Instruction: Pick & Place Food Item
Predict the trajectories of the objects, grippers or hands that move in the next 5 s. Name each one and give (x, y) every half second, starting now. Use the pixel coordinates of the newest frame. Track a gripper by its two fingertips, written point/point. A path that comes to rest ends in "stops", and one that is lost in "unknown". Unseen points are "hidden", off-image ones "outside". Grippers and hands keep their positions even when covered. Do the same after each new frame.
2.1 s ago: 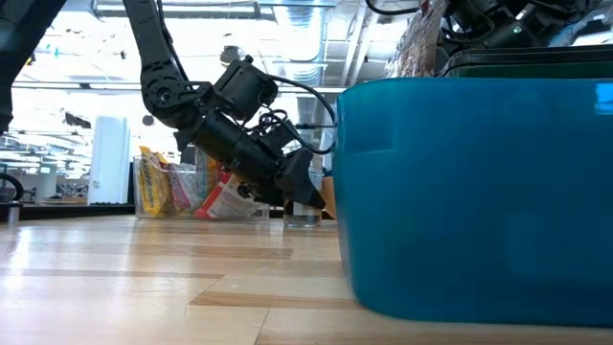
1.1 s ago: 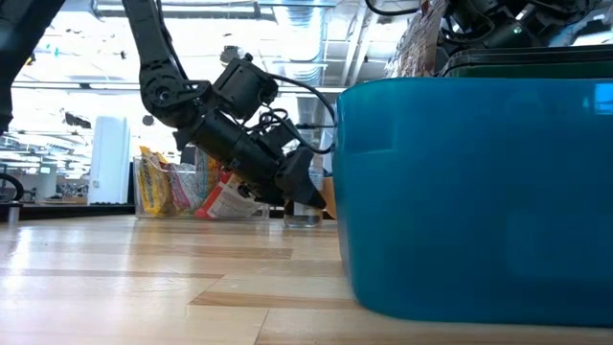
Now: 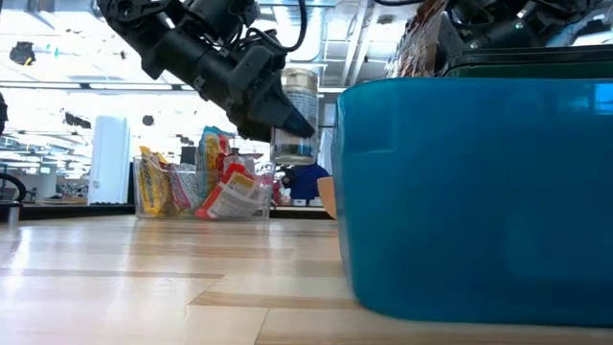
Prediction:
clear jar with tan lid: (295, 116) (298, 111) (302, 105) (301, 106) (300, 108) (300, 106) (301, 105) (302, 109) (306, 116) (312, 123) (333, 113)
robot's left gripper: (303, 144)/(310, 134) (304, 142)/(312, 132) (312, 133)/(318, 119) (312, 133)/(318, 118) (309, 137)/(315, 123) (311, 134)/(316, 120) (311, 134)/(316, 120) (311, 135)/(316, 120) (312, 133)/(317, 117) (304, 146)/(312, 124) (296, 157)/(303, 139)
robot's right gripper: (372, 103)/(372, 108) (367, 68)/(364, 89) (344, 65)/(342, 86) (324, 72)/(325, 94) (303, 74)/(306, 99) (290, 81)/(293, 105) (289, 76)/(292, 100) (289, 79)/(292, 100) (290, 83)/(293, 103) (297, 105)/(301, 121) (317, 92)/(318, 110)

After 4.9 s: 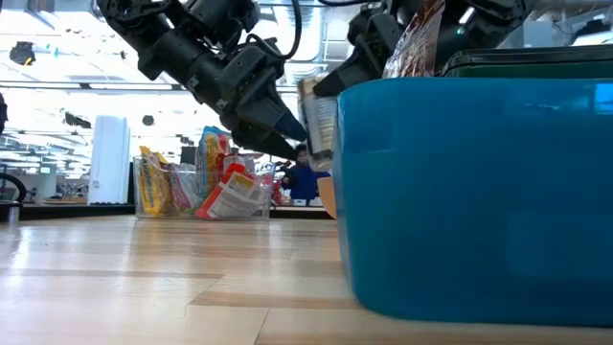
clear jar with tan lid: (325, 123) (368, 74) (456, 3) (556, 2) hidden hidden hidden (609, 21) (606, 25) (603, 31) (603, 41)
robot's right gripper: (310, 99)/(312, 116) (352, 58)/(347, 82) outside outside outside outside outside outside outside/(592, 10) outside/(594, 17) outside/(595, 38)

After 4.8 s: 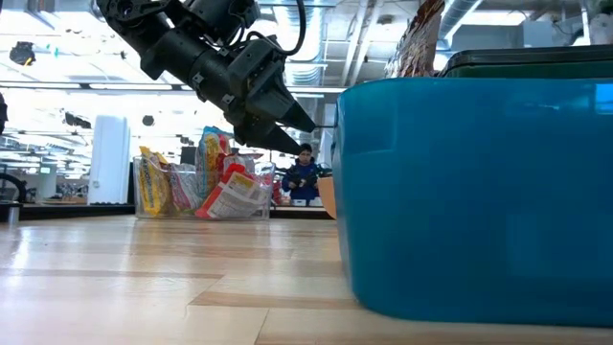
clear jar with tan lid: (603, 34) (602, 52) (598, 67) (591, 79) (596, 88) hidden hidden hidden hidden hidden hidden
robot's left gripper: (300, 150)/(311, 129) (300, 150)/(311, 129) (300, 150)/(311, 129) (300, 150)/(311, 129) (300, 150)/(311, 129) (300, 150)/(311, 129) (300, 150)/(311, 129) (300, 150)/(311, 129) (306, 142)/(317, 119) (313, 123)/(321, 102) (303, 68)/(307, 48)
robot's right gripper: outside/(595, 14) outside/(595, 43) outside/(570, 81) outside/(560, 101) outside/(585, 110) outside/(581, 123) outside/(606, 84) outside/(572, 55) outside outside outside/(413, 18)

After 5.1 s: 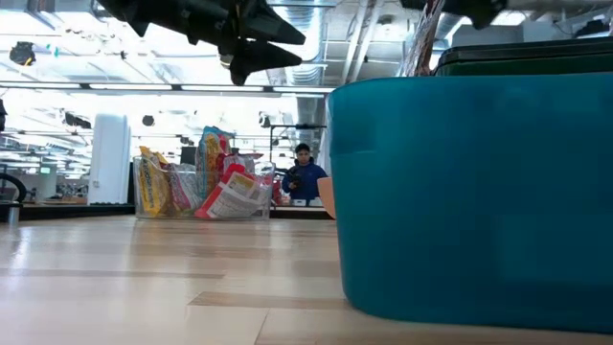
robot's left gripper: (301, 60)/(304, 41) (296, 69)/(298, 59) (277, 61)/(278, 58) (237, 10)/(237, 10) outside outside outside outside (156, 10)/(156, 9) (166, 50)/(166, 50) (166, 64)/(166, 64)
robot's right gripper: outside/(402, 14) outside (374, 11)/(374, 11) outside outside outside outside outside (497, 14)/(497, 14) (490, 42)/(489, 42) (493, 74)/(492, 74)

